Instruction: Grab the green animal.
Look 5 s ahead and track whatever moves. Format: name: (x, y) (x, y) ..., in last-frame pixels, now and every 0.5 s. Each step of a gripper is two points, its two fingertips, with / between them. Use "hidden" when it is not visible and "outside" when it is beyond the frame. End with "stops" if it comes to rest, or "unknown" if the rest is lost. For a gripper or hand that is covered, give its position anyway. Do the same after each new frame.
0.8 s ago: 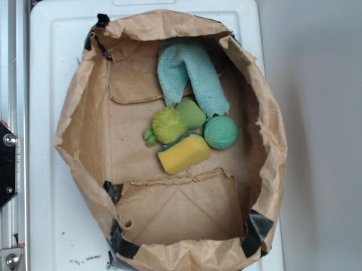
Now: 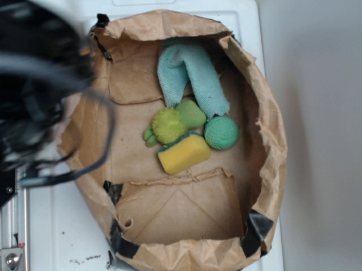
yellow and green sponge: (184, 153) (184, 153) (184, 153) (184, 153) (184, 153) (184, 153) (185, 154) (191, 155) stops
black robot gripper: (25, 116)/(59, 90) (151, 73)/(189, 69) (145, 88)/(183, 91) (135, 109)/(171, 117) (151, 116)/(187, 126) (163, 113)/(199, 124) (163, 119)/(199, 127) (160, 123)/(196, 129) (158, 123)/(191, 129) (162, 122)/(190, 128) (170, 122)/(192, 126)

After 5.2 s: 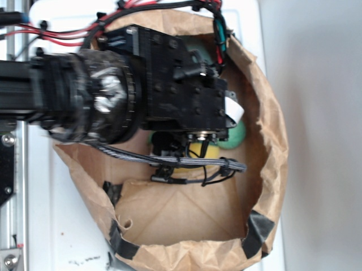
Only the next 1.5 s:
green plush animal: (178, 124) (180, 123) (183, 122) (185, 122)
yellow and green sponge: (193, 156) (196, 163) (199, 170) (202, 176)
black robot gripper: (173, 121)/(193, 126) (176, 121)/(196, 125) (178, 120)/(198, 124) (181, 119)/(200, 124)

